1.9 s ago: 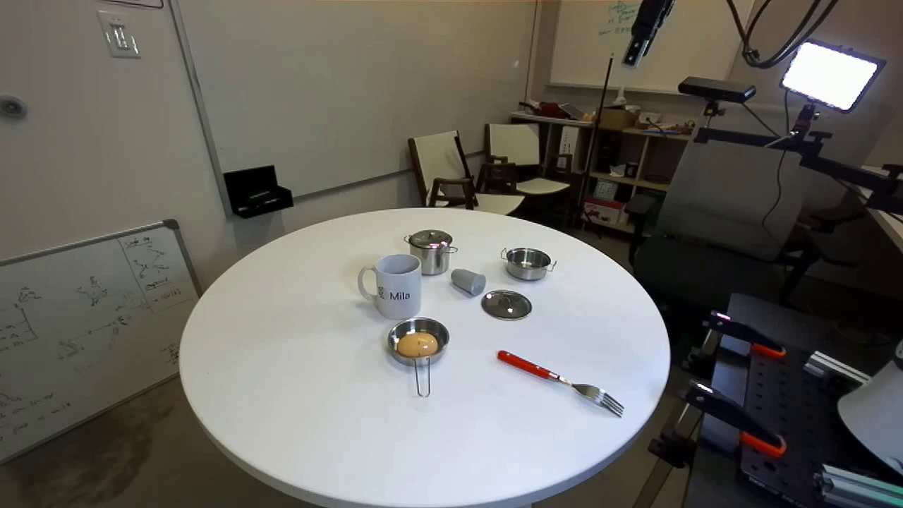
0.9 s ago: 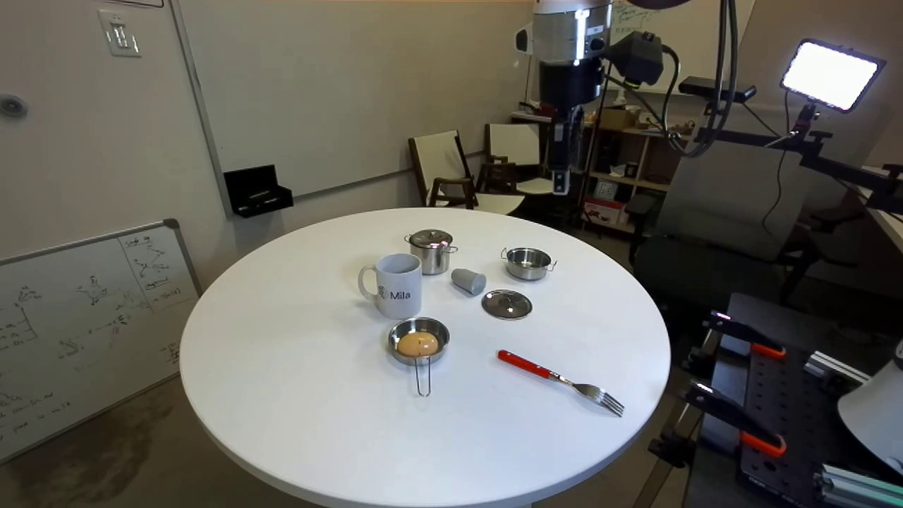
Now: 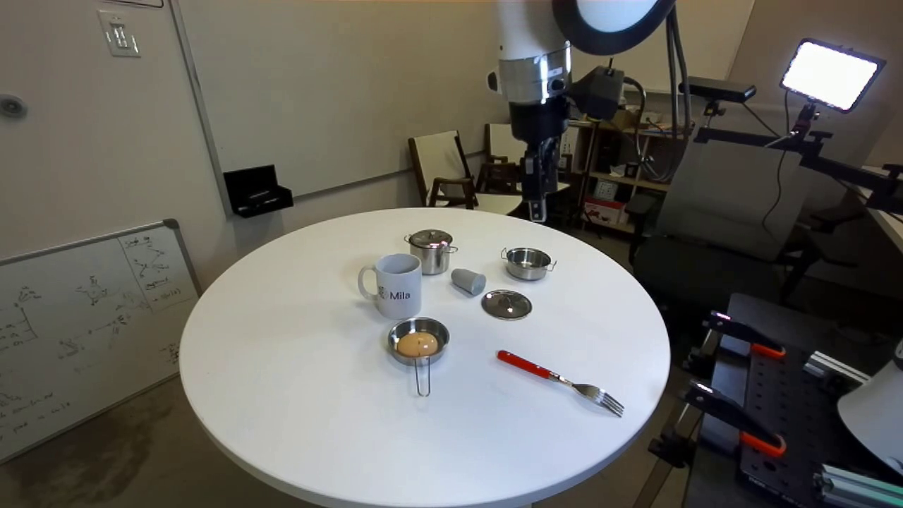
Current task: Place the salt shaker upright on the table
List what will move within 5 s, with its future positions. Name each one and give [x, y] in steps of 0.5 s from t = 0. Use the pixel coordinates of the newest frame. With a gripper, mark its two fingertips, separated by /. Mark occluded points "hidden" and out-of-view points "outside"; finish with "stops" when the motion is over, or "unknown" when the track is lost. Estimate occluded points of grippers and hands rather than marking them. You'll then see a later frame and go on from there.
gripper: [550, 190]/[538, 218] [510, 228]/[492, 257] [486, 236]/[464, 265] [495, 247]/[471, 273] [486, 245]/[461, 268] [482, 252]/[463, 279] [480, 250]/[462, 278] [491, 252]/[473, 280] [500, 257]/[480, 282] [503, 263]/[481, 287] [492, 266]/[469, 290]

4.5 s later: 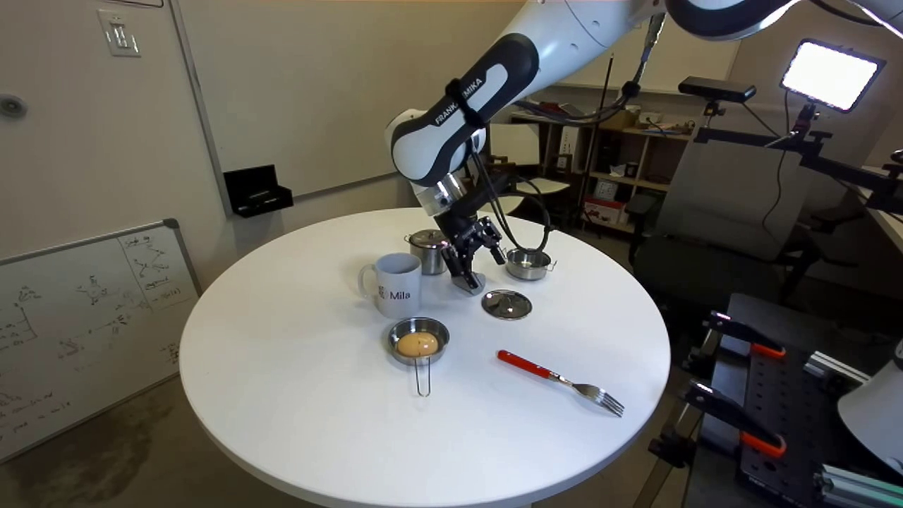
grey salt shaker: [468, 281] [468, 281] [468, 281] [468, 279] [457, 270] [440, 259] [445, 252] [454, 245] stops
gripper: [503, 263]/[481, 287] [493, 267]/[469, 290] [485, 269]/[461, 292] [477, 276]/[462, 290] [471, 267]/[459, 277] [441, 253]/[427, 262] [454, 252]/[441, 261] [453, 236]/[440, 245] [457, 239]/[444, 248] [454, 241]/[441, 247] [460, 245]/[448, 251]

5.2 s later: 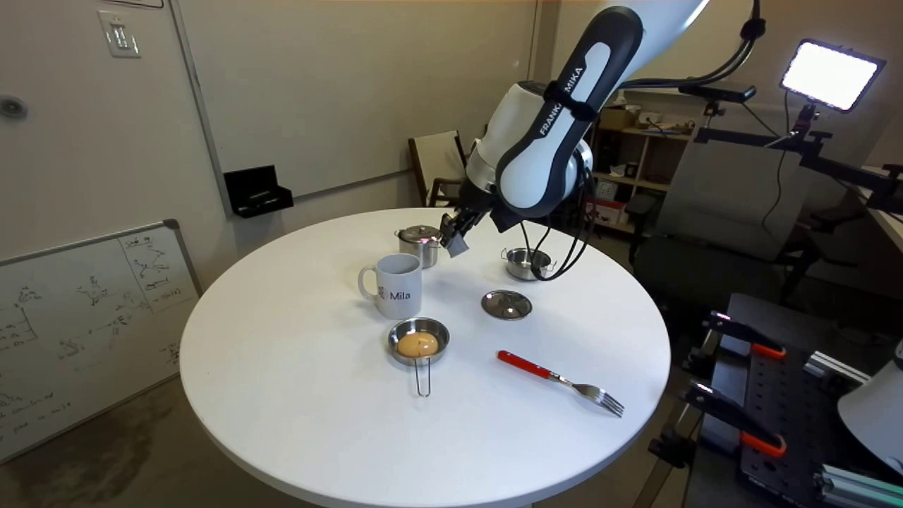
grey salt shaker: [454, 241] [456, 251] [458, 260] [452, 256] [441, 244] [430, 231] [431, 238] [434, 254] [431, 265] [424, 269] [417, 272]
gripper: [455, 238]/[443, 245] [459, 247]/[449, 254] [461, 255]/[452, 265] [458, 259]/[448, 268] [430, 249]/[419, 256] [422, 222]/[411, 229] [432, 238]/[423, 245] [436, 244]/[428, 252] [426, 263]/[418, 271] [428, 257]/[416, 269] [444, 248]/[428, 265]

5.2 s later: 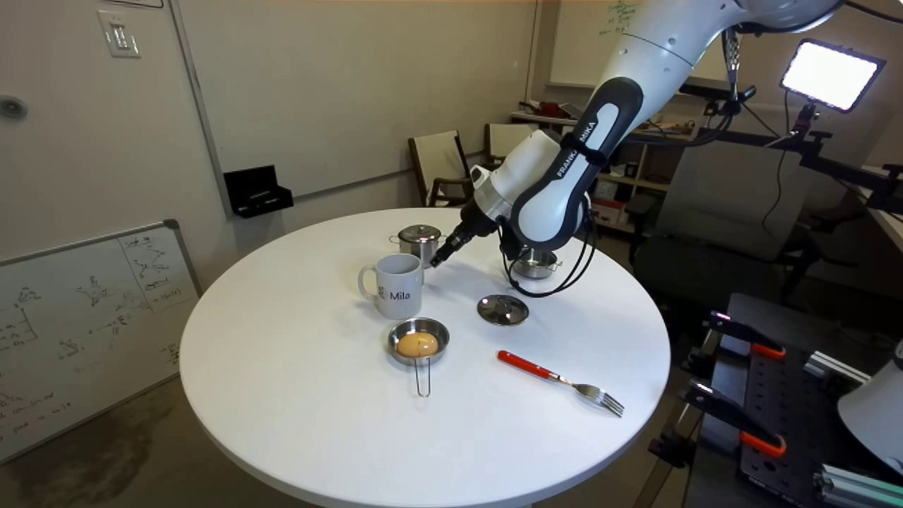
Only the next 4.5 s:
gripper: [448, 247]/[432, 264] [447, 234]/[427, 241] [452, 183]/[428, 179] [476, 121]/[447, 114] stops

